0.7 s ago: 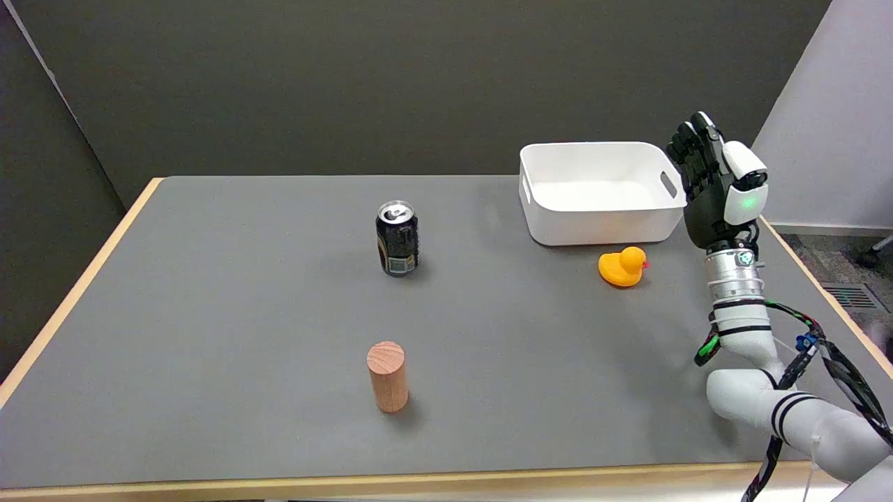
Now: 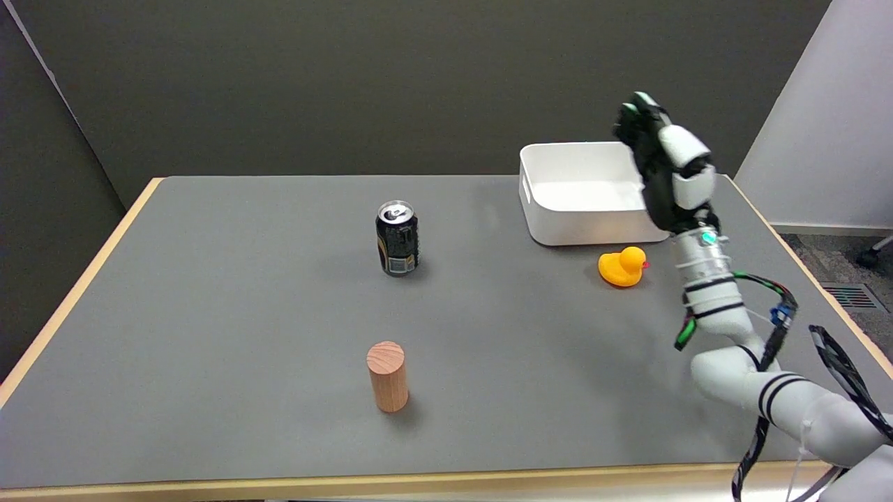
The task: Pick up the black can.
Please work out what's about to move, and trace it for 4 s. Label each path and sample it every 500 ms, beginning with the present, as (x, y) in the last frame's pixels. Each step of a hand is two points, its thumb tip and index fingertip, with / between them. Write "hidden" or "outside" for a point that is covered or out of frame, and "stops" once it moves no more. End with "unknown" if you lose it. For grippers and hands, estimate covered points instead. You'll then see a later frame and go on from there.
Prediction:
five-fingered robot hand: (666, 131)/(639, 95) (548, 153)/(529, 109) (431, 174)/(418, 124) (365, 201)/(354, 141) (341, 226)/(328, 159) (350, 236)/(334, 174) (360, 245)/(342, 187) (374, 249)/(361, 202) (382, 254)/(376, 214)

